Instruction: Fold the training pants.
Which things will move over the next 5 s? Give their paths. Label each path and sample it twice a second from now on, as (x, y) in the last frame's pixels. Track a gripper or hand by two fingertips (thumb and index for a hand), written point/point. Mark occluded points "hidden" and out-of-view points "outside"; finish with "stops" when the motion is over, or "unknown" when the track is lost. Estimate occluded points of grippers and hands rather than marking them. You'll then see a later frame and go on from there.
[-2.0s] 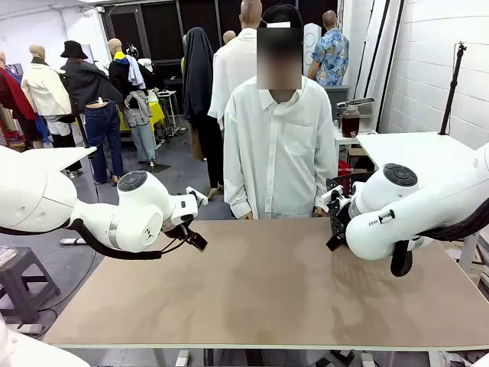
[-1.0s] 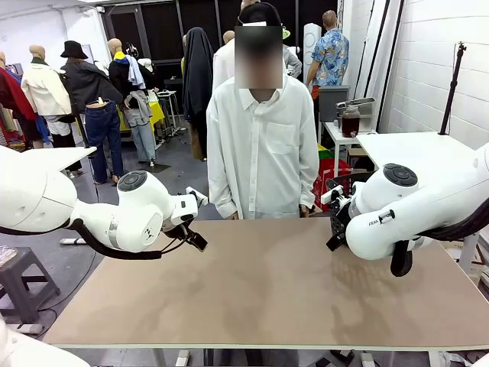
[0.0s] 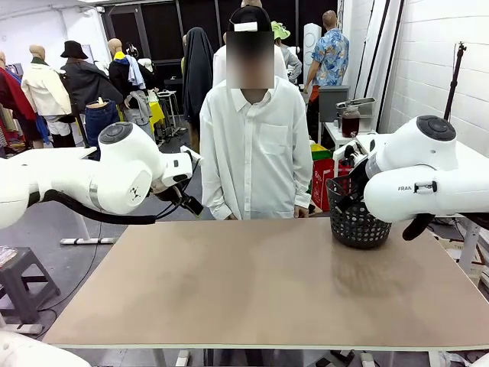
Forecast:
gray training pants: (361, 216) (362, 214) (362, 214) (362, 213) (362, 210) (365, 185) (370, 136) (348, 109) (266, 103) (248, 138) (248, 129)
left gripper: (199, 215)/(199, 204) (197, 205)/(198, 193) stops
right gripper: (338, 212)/(338, 200) (341, 193)/(340, 183) stops
hand on the left: (236, 221)/(233, 229) (247, 219)/(244, 226) (258, 212)/(254, 221) (268, 206)/(265, 215) (273, 204)/(269, 213) (272, 204)/(268, 213) (266, 197)/(264, 206) (247, 165)/(249, 172) (209, 67)/(204, 49) (211, 63)/(207, 54) (203, 43)/(195, 37)
hand on the right: (296, 215)/(299, 222) (306, 212)/(310, 219) (326, 207)/(332, 213) (347, 202)/(353, 207) (356, 191)/(362, 196) (364, 141)/(370, 146) (391, 67)/(398, 73) outside outside (217, 50)/(214, 40) (251, 72)/(247, 57)

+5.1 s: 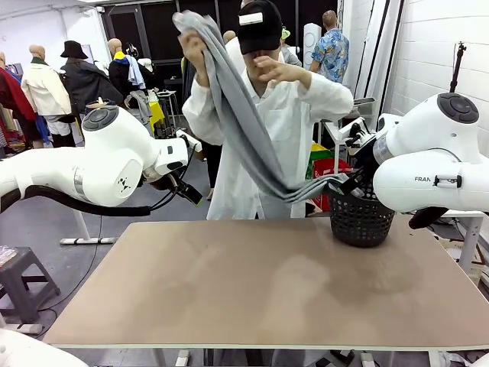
gray training pants: (248, 125) (241, 112) (238, 93) (255, 164) (265, 161) (275, 162) (274, 160) (263, 163) (263, 169) (265, 177) (273, 192)
hand on the left: (200, 37)/(191, 31) (174, 5)/(164, 0) (160, 14)/(154, 8) (239, 108)/(244, 112) (257, 107)/(262, 112) (254, 98)/(253, 106) (254, 103)/(254, 108) (259, 92)/(263, 96) (256, 115)/(260, 121) (251, 147)/(253, 156) (245, 163)/(247, 171)
hand on the right: (260, 78)/(255, 61) (295, 161)/(290, 170) (296, 90)/(294, 86) (256, 119)/(254, 128) (263, 99)/(256, 106) (281, 92)/(277, 99) (283, 89)/(281, 95) (267, 104)/(265, 114) (272, 115)/(270, 124) (283, 125)/(281, 131) (300, 159)/(297, 166)

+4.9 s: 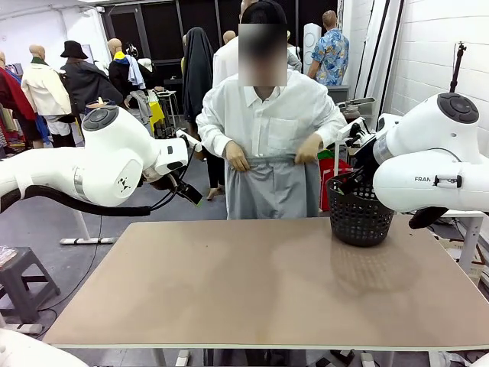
gray training pants: (273, 190) (276, 200) (264, 124) (266, 134) (268, 144) (269, 151) (269, 151) (268, 150) (265, 144) (262, 137) (261, 131)
hand on the left: (245, 160)/(248, 168) (244, 175)/(245, 181) (203, 27)/(210, 37) (219, 39)/(222, 48) (234, 51)/(234, 59) (246, 61)/(245, 67) (248, 64)/(249, 66) (250, 67)/(254, 65) (251, 60)/(255, 63) (251, 49)/(255, 59) (251, 37)/(256, 47)
hand on the right: (300, 155)/(296, 162) (304, 174)/(300, 180) (309, 13)/(303, 26) (300, 31)/(295, 42) (292, 49)/(287, 57) (285, 64)/(280, 70) (283, 65)/(277, 69) (281, 66)/(274, 69) (288, 101)/(281, 106) (297, 145)/(291, 151) (299, 187)/(294, 196)

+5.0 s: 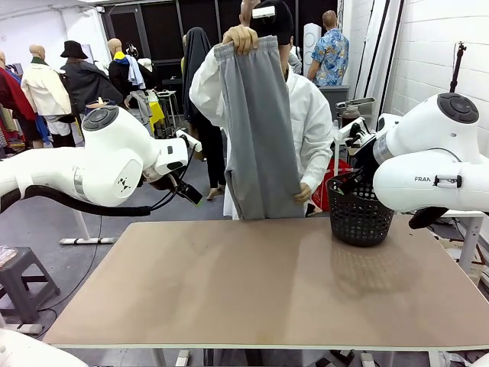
gray training pants: (261, 131) (268, 145) (264, 154) (262, 158) (261, 156) (260, 151) (262, 156) (263, 160) (267, 165) (270, 168) (270, 172)
hand on the left: (251, 37)/(256, 47) (269, 61)/(274, 72) (239, 82)/(243, 91) (246, 81)/(251, 91) (253, 79)/(257, 90) (259, 77)/(264, 89) (264, 85)/(268, 97) (268, 92)/(272, 105) (275, 101)/(278, 115) (281, 107)/(284, 122) (281, 114)/(284, 129)
hand on the right: (299, 187)/(294, 196) (284, 66)/(278, 73) (274, 85)/(264, 92) (261, 78)/(255, 85) (277, 74)/(269, 81) (300, 72)/(288, 77) outside outside outside outside outside

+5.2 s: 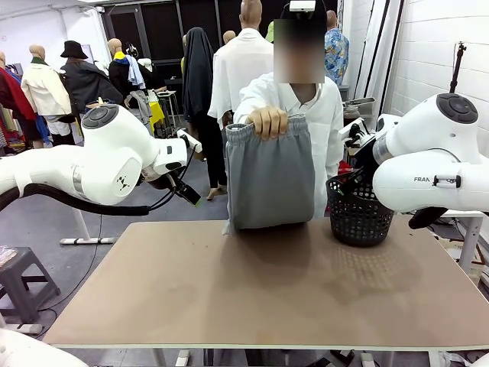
gray training pants: (270, 174) (269, 174) (267, 165) (267, 163) (269, 167) (270, 171) (271, 173) stops
left gripper: (197, 205)/(197, 193) (197, 205)/(197, 193) (197, 205)/(197, 193) (197, 205)/(197, 193) (197, 205)/(197, 193) (199, 207)/(198, 193) (202, 208)/(199, 193) (203, 208)/(200, 192) (205, 209)/(201, 192) (216, 203)/(211, 187) (222, 200)/(219, 183)
right gripper: (339, 193)/(338, 182) (339, 193)/(338, 182) (339, 193)/(338, 182) (339, 193)/(338, 182) (339, 193)/(338, 182) (338, 195)/(338, 183) (337, 197)/(337, 184) (337, 197)/(336, 183) (336, 197)/(335, 182) (329, 196)/(328, 179) (325, 196)/(324, 177)
hand on the left: (280, 117)/(283, 132) (277, 115)/(280, 131) (274, 100)/(277, 114) (274, 95)/(277, 109) (277, 101)/(280, 116) (280, 109)/(283, 124) (282, 114)/(285, 130) (285, 117)/(288, 133) (287, 120)/(290, 136) stops

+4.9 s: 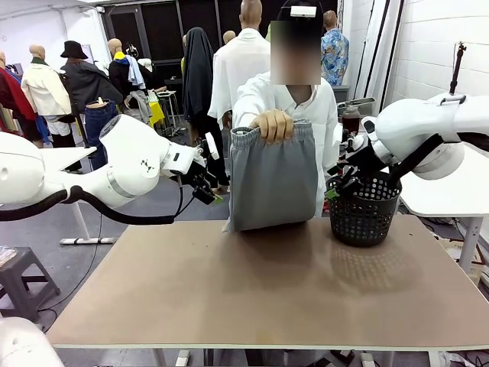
left gripper: (222, 200)/(219, 183) (222, 200)/(219, 183) (229, 198)/(225, 180) (235, 195)/(231, 177) (241, 193)/(237, 174) (244, 194)/(239, 174) (246, 188)/(242, 167) (251, 179)/(248, 158) (257, 172)/(254, 151) (261, 166)/(258, 147) (265, 164)/(262, 151)
right gripper: (325, 196)/(324, 177) (325, 196)/(324, 177) (320, 193)/(319, 174) (315, 190)/(313, 170) (310, 187)/(308, 167) (307, 187)/(305, 166) (301, 185)/(301, 164) (298, 180)/(298, 158) (297, 173)/(298, 151) (298, 165)/(299, 145) (296, 161)/(297, 148)
hand on the left: (285, 122)/(288, 138) (284, 122)/(287, 138) (286, 122)/(289, 138) (287, 123)/(290, 139) (289, 124)/(292, 139) (289, 125)/(292, 140) (289, 125)/(292, 141) (290, 124)/(293, 140) (291, 123)/(294, 139) (294, 121)/(297, 137) (295, 120)/(298, 136)

